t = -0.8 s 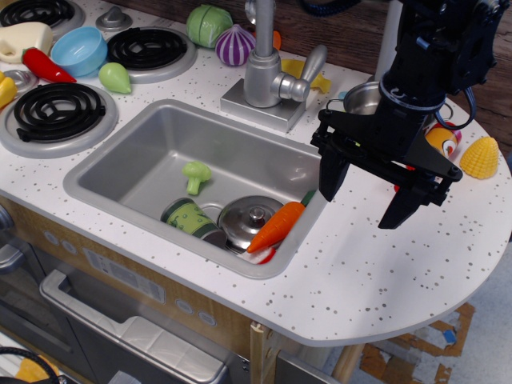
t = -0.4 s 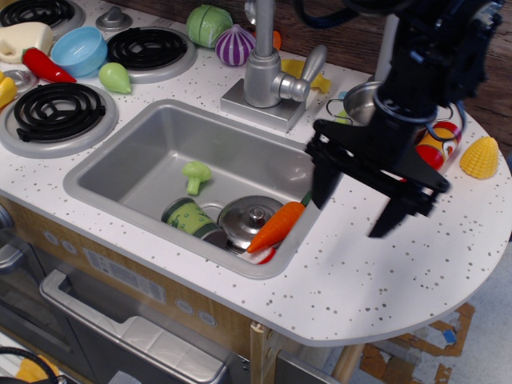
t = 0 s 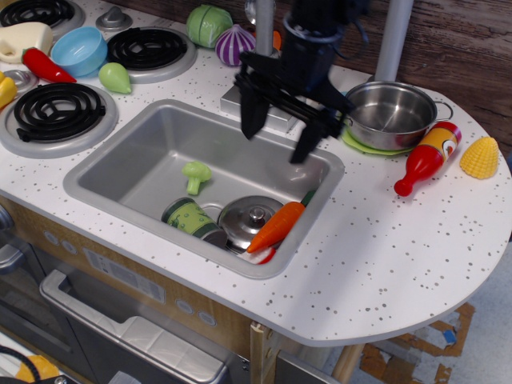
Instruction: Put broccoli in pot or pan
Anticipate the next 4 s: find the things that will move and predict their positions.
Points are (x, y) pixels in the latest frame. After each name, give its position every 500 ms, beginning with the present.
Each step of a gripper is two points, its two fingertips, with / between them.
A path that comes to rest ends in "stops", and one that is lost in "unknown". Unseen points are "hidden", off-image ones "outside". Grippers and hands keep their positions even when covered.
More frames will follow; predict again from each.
green toy broccoli: (196, 176) (196, 176) (196, 176) (196, 176) (195, 176) (203, 172) (259, 144) (315, 116) (370, 88)
black robot gripper: (248, 136)/(296, 162) (208, 142)/(248, 163) (178, 152)/(214, 170) (176, 166)/(210, 184) (174, 183)/(205, 198) (188, 181)/(212, 194) (242, 152)/(267, 167) (296, 123)/(321, 140) (350, 94)/(375, 113)

